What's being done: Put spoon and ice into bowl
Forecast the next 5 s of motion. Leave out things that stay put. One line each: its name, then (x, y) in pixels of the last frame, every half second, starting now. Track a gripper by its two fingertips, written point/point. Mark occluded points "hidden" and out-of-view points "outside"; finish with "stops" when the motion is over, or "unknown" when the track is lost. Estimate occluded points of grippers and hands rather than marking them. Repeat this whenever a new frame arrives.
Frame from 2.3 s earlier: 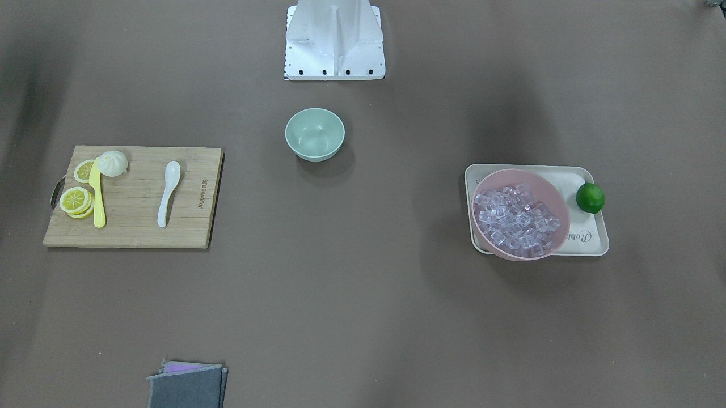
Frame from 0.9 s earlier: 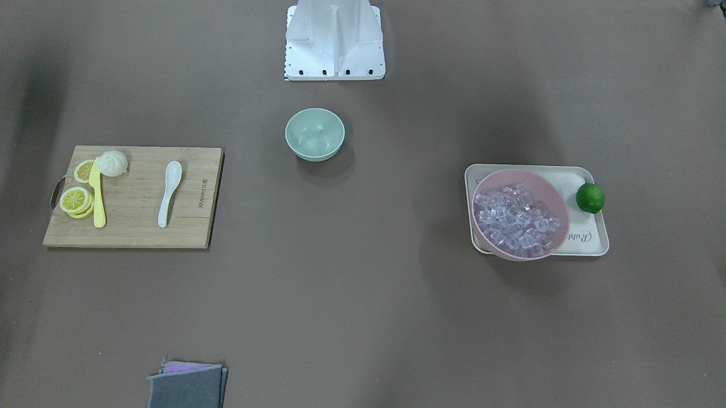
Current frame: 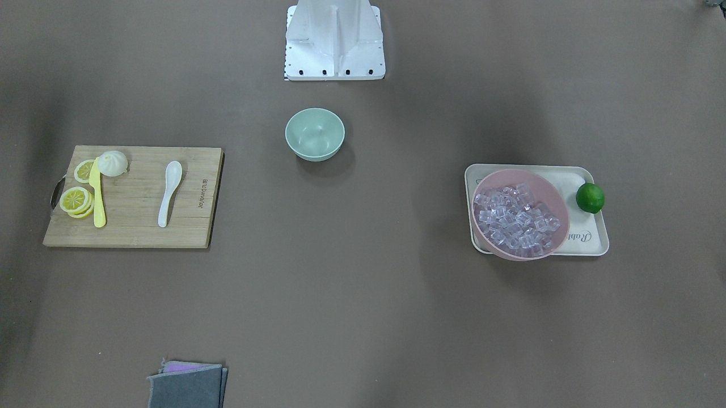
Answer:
clear ice cube: (489, 215) (489, 215) (489, 215) (489, 215) (489, 215) (489, 215) (489, 215) (489, 215) (488, 214) (487, 212) (462, 199)
robot's left gripper: outside/(700, 163) (635, 199)/(588, 182) (553, 204)/(510, 191) (524, 210)/(486, 199) (518, 215)/(485, 206) (514, 218)/(482, 209) (512, 221)/(481, 213) (505, 221)/(476, 212) (499, 220)/(478, 214) (494, 218)/(480, 214) (495, 211)/(480, 206)
robot's right gripper: (10, 171)/outside (90, 186)/(39, 200) (119, 191)/(69, 202) (124, 192)/(74, 203) (128, 192)/(78, 203) stops

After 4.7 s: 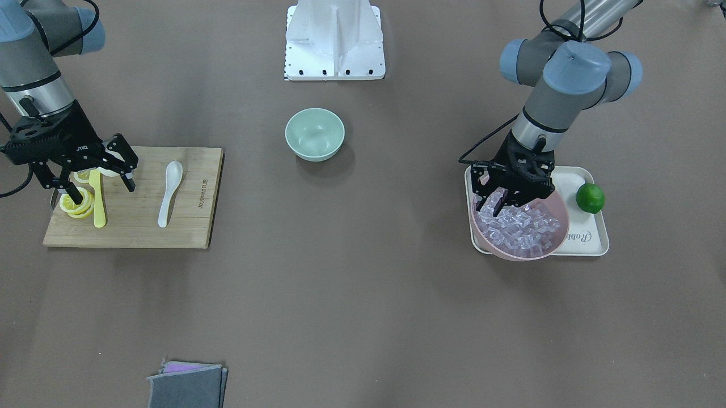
white spoon: (170, 192) (170, 192) (170, 192) (170, 192) (170, 192) (170, 192) (170, 192) (170, 192) (170, 192) (176, 192) (191, 192)
clear ice cube: (487, 211) (444, 190) (400, 170) (367, 155) (334, 139) (321, 135) (316, 136) stops
robot's left gripper: (494, 215)/(480, 210) (483, 208)/(468, 203) (405, 173)/(393, 168) (328, 137)/(316, 132) (326, 142)/(312, 137) (346, 141)/(311, 124) (479, 183)/(438, 172) (620, 196)/(574, 185) (642, 193)/(595, 182) stops
robot's right gripper: (132, 191)/(82, 202) (133, 190)/(84, 202) (139, 191)/(90, 202) (145, 191)/(96, 203) (146, 191)/(97, 203) (147, 192)/(98, 203) (156, 194)/(111, 199) (171, 197)/(132, 198) (178, 197)/(151, 197) (180, 198)/(165, 198) (187, 197)/(184, 197)

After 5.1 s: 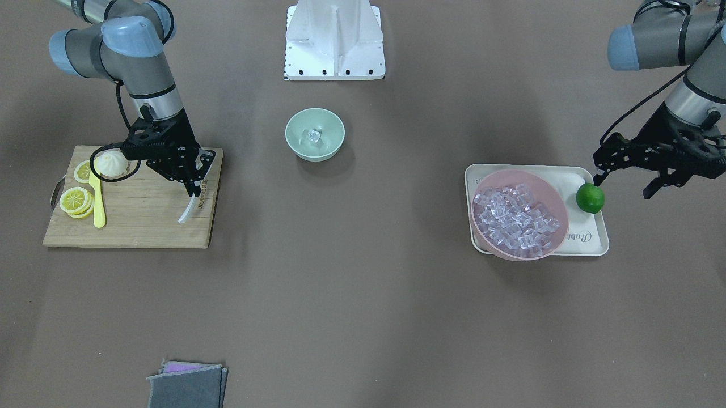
white spoon: (195, 193) (230, 174) (264, 156) (294, 141) (297, 142) stops
robot's left gripper: (643, 195)/(597, 183) (643, 198)/(597, 187) (644, 200)/(597, 189) (642, 203)/(596, 192) (646, 203)/(599, 193) (695, 200)/(644, 190) outside outside outside outside outside
robot's right gripper: (196, 195)/(193, 196) (256, 176)/(253, 176) (294, 149)/(291, 149) (296, 142)/(292, 141) (304, 143)/(272, 141) (276, 168)/(232, 166) (182, 195)/(129, 200) (17, 196)/outside outside outside outside

